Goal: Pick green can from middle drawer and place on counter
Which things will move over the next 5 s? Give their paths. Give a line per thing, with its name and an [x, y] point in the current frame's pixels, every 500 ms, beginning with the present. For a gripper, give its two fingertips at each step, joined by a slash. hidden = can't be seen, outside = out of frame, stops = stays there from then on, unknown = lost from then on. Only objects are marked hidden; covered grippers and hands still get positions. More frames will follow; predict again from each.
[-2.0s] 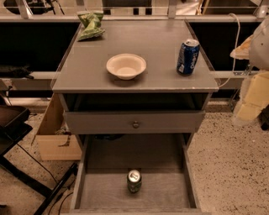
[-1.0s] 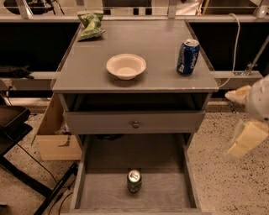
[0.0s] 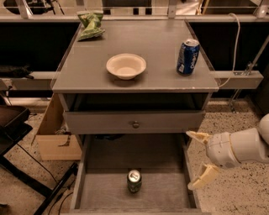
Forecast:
green soda can: [134, 181] [134, 181] [134, 181] [134, 181] [134, 181] [134, 181] [134, 181] [134, 182] [133, 183] [132, 182] [128, 179]
robot gripper with yellow fingers: [187, 133]/[189, 187] [176, 136]/[178, 187] [165, 138]/[166, 186] [153, 142]/[155, 187] [142, 147]/[144, 192] [136, 150]/[138, 194] [132, 154]/[134, 195] [130, 159]/[131, 194] [127, 173]/[127, 192] [125, 171]/[125, 190] [121, 168]/[121, 187]

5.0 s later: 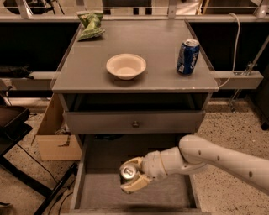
green soda can: [128, 179] [126, 132] [124, 85] [123, 57] [121, 44] [123, 28] [124, 13] [130, 16] [137, 20] [136, 27] [135, 34]
robot gripper with yellow fingers: [121, 168]/[121, 187] [117, 117]/[115, 138] [114, 66]/[109, 89] [111, 37]/[106, 56] [109, 25]/[104, 43] [112, 11]/[107, 25] [114, 0]/[108, 6] [123, 3]/[117, 9] [131, 7]/[125, 12] [131, 14]/[125, 19] [131, 21]/[124, 26]

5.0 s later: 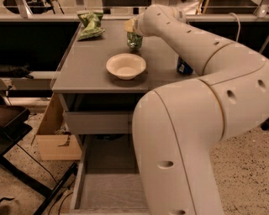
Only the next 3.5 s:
robot gripper with yellow fingers: [131, 21]/[124, 26] [129, 24]/[122, 29] [129, 24]/[122, 29] [129, 24]/[122, 29] [133, 16]/[116, 24] [138, 6]/[111, 15] [143, 0]/[117, 3] outside

